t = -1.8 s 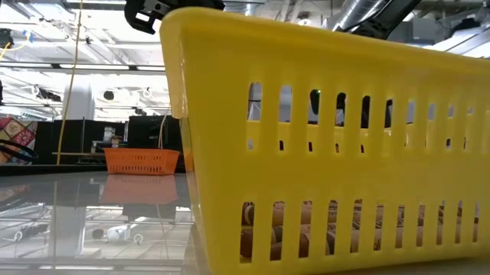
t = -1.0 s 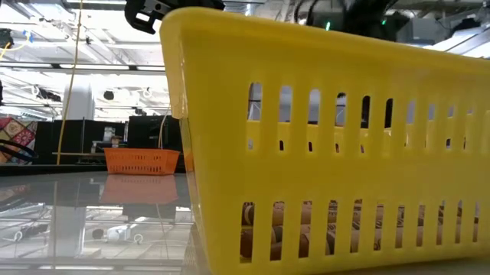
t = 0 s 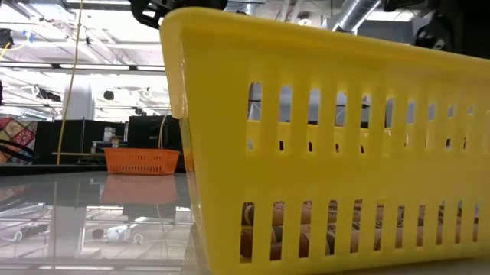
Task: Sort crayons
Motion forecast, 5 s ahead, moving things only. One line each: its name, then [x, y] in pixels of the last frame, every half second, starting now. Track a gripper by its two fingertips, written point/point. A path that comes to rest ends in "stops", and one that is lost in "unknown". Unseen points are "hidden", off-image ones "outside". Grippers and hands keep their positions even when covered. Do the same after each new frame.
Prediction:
left gripper: [222, 73]/[234, 67] [225, 72]/[237, 66] [231, 70]/[242, 64] [233, 70]/[243, 64] [234, 71]/[245, 65] [236, 74]/[246, 68] [237, 81]/[247, 74] [239, 90]/[248, 84] [241, 98]/[249, 92] [240, 101]/[247, 96] [238, 105]/[246, 100]
right gripper: [459, 145]/[486, 145] outside outside outside outside outside outside outside [300, 135]/[307, 131] [297, 141]/[305, 137] [295, 147]/[303, 143]

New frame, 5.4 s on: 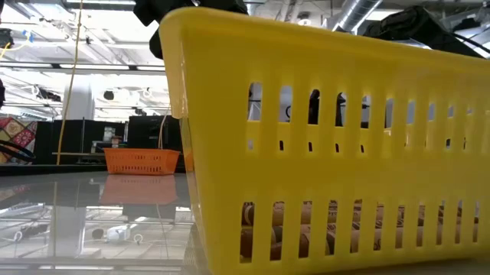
left gripper: [237, 107]/[245, 102] [237, 107]/[244, 102] [235, 106]/[242, 102] [229, 105]/[239, 100] [221, 105]/[236, 98] [229, 104]/[240, 98] [237, 104]/[245, 99] [242, 103]/[248, 99] [240, 100]/[247, 95] [230, 78]/[236, 73] [208, 41]/[213, 37]
right gripper: [292, 151]/[302, 148] [289, 147]/[299, 144] [291, 126]/[305, 123] [302, 103]/[320, 101] outside outside outside outside outside outside outside

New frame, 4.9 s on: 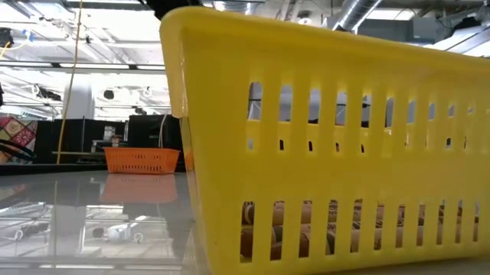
left gripper: [213, 47]/[218, 43] [188, 18]/[191, 14] [148, 31]/[150, 26] [139, 53]/[140, 48] [137, 63]/[139, 58] [135, 78]/[137, 73] [135, 93]/[135, 85] [124, 127]/[126, 123] [122, 135]/[123, 131] stops
right gripper: outside outside outside [427, 11]/[429, 6] [409, 45]/[411, 40] [406, 75]/[408, 70] [417, 92]/[419, 88] [421, 97]/[423, 93] [421, 99]/[423, 94] [410, 119]/[412, 114] [406, 133]/[409, 128]

